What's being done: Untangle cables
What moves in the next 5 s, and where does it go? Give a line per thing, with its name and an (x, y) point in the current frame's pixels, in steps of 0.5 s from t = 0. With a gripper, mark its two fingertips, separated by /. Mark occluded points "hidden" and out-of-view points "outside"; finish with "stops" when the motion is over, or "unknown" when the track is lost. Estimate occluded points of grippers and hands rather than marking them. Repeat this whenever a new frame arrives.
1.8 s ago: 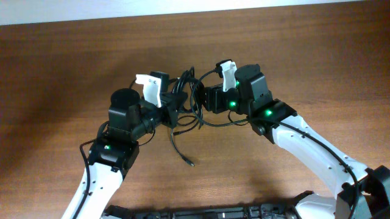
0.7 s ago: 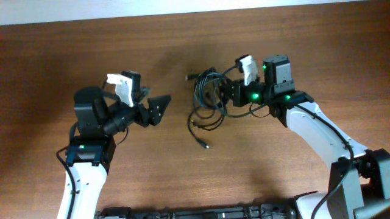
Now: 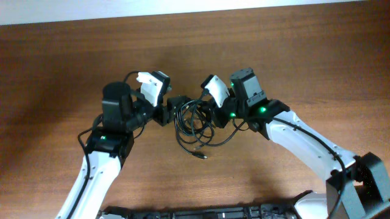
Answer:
black cable with small plug: (194, 125) (197, 123) (200, 121) (201, 120) (201, 120) (201, 120) (202, 120) (203, 119) (204, 107) (197, 99) (198, 96)
black cable: (191, 127) (195, 124) (198, 121) (199, 120) (198, 120) (199, 119) (199, 119) (200, 118) (201, 109) (192, 100) (193, 97)
black cable: (191, 119) (194, 118) (197, 116) (198, 115) (198, 115) (198, 114) (198, 114) (199, 113) (199, 103) (191, 96) (192, 95)
robot's left gripper: (171, 87)/(185, 97) (186, 112)/(193, 117) (167, 109)/(181, 114) (179, 102)/(188, 110) (172, 112)/(176, 114) (178, 105)/(186, 106) (174, 113)/(183, 112) (183, 112)/(190, 110) (182, 115)/(185, 114) (155, 91)/(155, 91) (171, 92)/(171, 92)
robot's right gripper: (201, 108)/(201, 108) (207, 106)/(207, 106) (222, 99)/(222, 99) (210, 109)/(211, 109) (209, 110)/(209, 110) (210, 110)/(210, 109) (211, 109)/(211, 109) (211, 109)/(211, 109) (210, 107)/(210, 106) (258, 84)/(270, 84) (199, 103)/(214, 89)

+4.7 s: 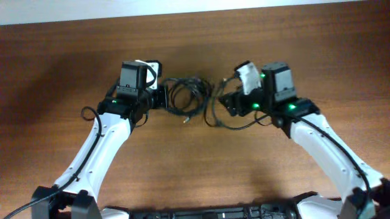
black cable with small plug: (191, 97) (202, 95) (212, 92) (227, 88) (212, 83) (194, 90) (190, 94) (192, 92) (195, 94) (262, 70) hidden
black cable: (186, 97) (197, 97) (208, 96) (218, 90) (204, 80) (185, 82) (179, 85) (179, 84) (184, 84) (194, 92) (191, 95)
black cable: (186, 96) (197, 95) (207, 95) (218, 91) (206, 89) (191, 96) (189, 93) (189, 92) (177, 92) (186, 95) (184, 95)
robot's left gripper: (165, 91)/(165, 91) (173, 96)/(173, 96) (189, 107)/(189, 107) (187, 124)/(187, 124) (146, 88)/(146, 88) (167, 93)/(193, 87) (108, 100)/(136, 85) (136, 102)/(163, 90) (190, 104)/(200, 92) (181, 113)/(187, 107) (165, 117)/(186, 101)
robot's right gripper: (220, 99)/(236, 90) (203, 93)/(220, 80) (198, 78)/(218, 64) (272, 54)/(298, 58) (289, 74)/(314, 85) (250, 85)/(271, 90) (192, 111)/(204, 90) (200, 95)/(200, 95) (204, 91)/(204, 91) (317, 28)/(317, 28) outside

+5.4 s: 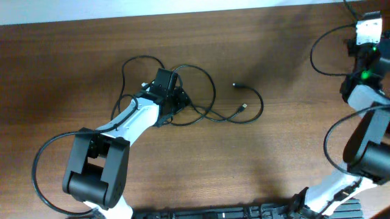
black cable with small plug: (356, 12) (347, 25) (338, 38) (332, 46) stops
black cable: (190, 96) (188, 97) (186, 97) (185, 97) (186, 96) (191, 95) (202, 77) (318, 89) (369, 99) (366, 103) (369, 107)
robot's left gripper: (164, 117)/(185, 101) (167, 114)/(187, 97) (141, 98)/(161, 78) (118, 112)/(140, 89) (127, 118)/(149, 97) (134, 120)/(153, 97) (147, 122)/(157, 110) (157, 118)/(160, 114) (156, 118)/(161, 113) (156, 119)/(165, 108) (156, 119)/(165, 108)
robot's right gripper: (371, 22)/(371, 22) (349, 29)/(383, 33) (208, 81)/(229, 75) (191, 118)/(203, 110) (188, 94)/(197, 88) (198, 100)/(198, 100) (224, 48)/(224, 48) outside outside (368, 126)/(388, 149) (385, 122)/(385, 122)

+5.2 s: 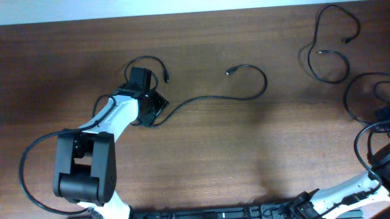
black cable: (185, 92) (185, 92) (185, 92) (187, 93) (193, 96) (212, 108) (219, 116) (213, 111) (235, 72) (256, 42) (256, 43)
robot's left gripper: (156, 120)/(166, 107) (153, 119)/(172, 101) (153, 67)/(175, 63) (160, 72)/(174, 71) (180, 74)/(181, 74) (236, 133)/(237, 134) (178, 79)/(206, 89) (163, 78)/(193, 83) stops
robot's right gripper: (383, 113)/outside (344, 60)/(366, 79) (263, 70)/(284, 77) (256, 88)/(274, 92) (254, 94)/(254, 94) (249, 67)/(250, 67) (233, 103)/(257, 105) (228, 108)/(242, 104) (273, 44)/(273, 44) (286, 38)/(302, 36) outside

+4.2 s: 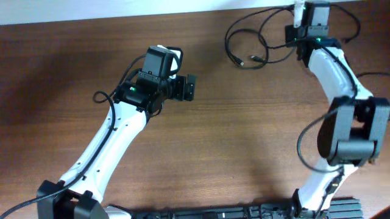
robot's left gripper: (163, 78)/(193, 83) (163, 78)/(193, 83) (163, 78)/(193, 83) (163, 78)/(193, 83) (163, 78)/(193, 82) (163, 79)/(193, 83) (163, 79)/(193, 83) (163, 79)/(193, 83) (156, 83)/(186, 87) (92, 94)/(126, 86) (88, 134)/(119, 124)
robot's right gripper: (298, 27)/(298, 27) (278, 37)/(305, 33) (301, 16)/(344, 6) (311, 110)/(360, 97) (324, 129)/(377, 118) (288, 113)/(324, 107) (279, 117)/(310, 116) stops

